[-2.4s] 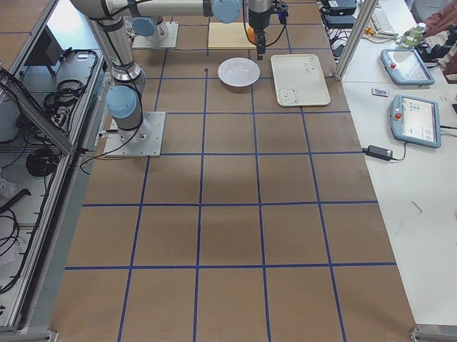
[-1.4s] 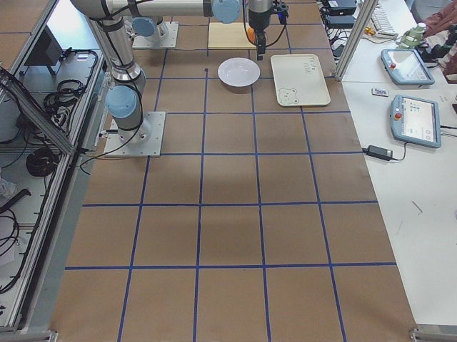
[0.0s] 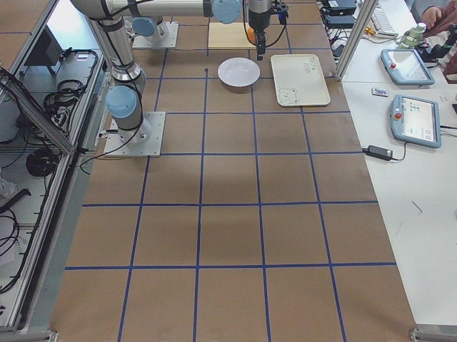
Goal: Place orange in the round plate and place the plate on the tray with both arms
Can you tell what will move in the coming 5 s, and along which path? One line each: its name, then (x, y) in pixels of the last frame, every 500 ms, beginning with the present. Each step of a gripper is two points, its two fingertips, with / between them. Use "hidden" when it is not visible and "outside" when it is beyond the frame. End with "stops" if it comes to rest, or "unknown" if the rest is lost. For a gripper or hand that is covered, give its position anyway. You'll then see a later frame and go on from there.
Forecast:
robot's left gripper: outside outside outside outside outside outside (244, 2)/(244, 10) (244, 15)/(244, 24) (248, 22)/(250, 31) (250, 27)/(252, 36) (253, 30)/(255, 39)

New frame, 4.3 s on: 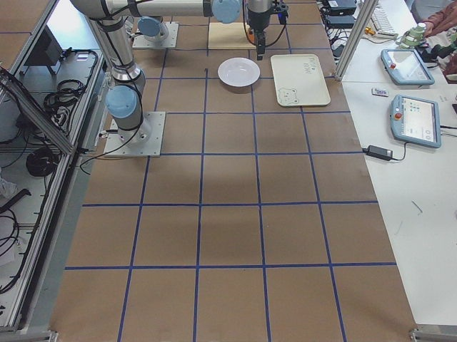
orange: (252, 34) hidden hidden hidden hidden (233, 68) (234, 67) (236, 67) hidden hidden hidden
robot's left gripper: (249, 25)/(251, 34) (252, 29)/(254, 38) (254, 31)/(256, 38) (257, 32)/(260, 38) (246, 51)/(248, 58) (237, 63)/(239, 70) (246, 49)/(249, 58) (258, 6)/(262, 14) outside outside outside
robot's right gripper: (257, 45)/(260, 60) (257, 45)/(260, 60) (257, 45)/(260, 60) (257, 45)/(260, 60) (258, 46)/(260, 60) (259, 48)/(261, 62) (255, 54)/(257, 69) (251, 61)/(249, 76) (252, 68)/(249, 83) (247, 70)/(244, 87) (245, 71)/(243, 88)

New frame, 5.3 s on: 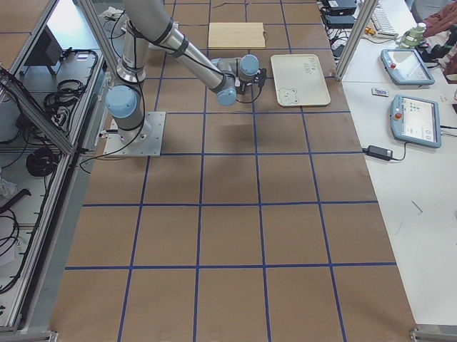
white round plate: (239, 72) (238, 71) (238, 70) (255, 68) (279, 65) (296, 67) (302, 76) stops
robot's right gripper: (245, 73)/(242, 90) (244, 74)/(241, 86) (242, 81)/(242, 83) (249, 79)/(249, 80) (270, 73)/(269, 75) (298, 77)/(298, 79) (301, 85)/(300, 86) (306, 83)/(304, 92) (310, 86)/(310, 102) (294, 74)/(296, 88) (272, 54)/(274, 68)

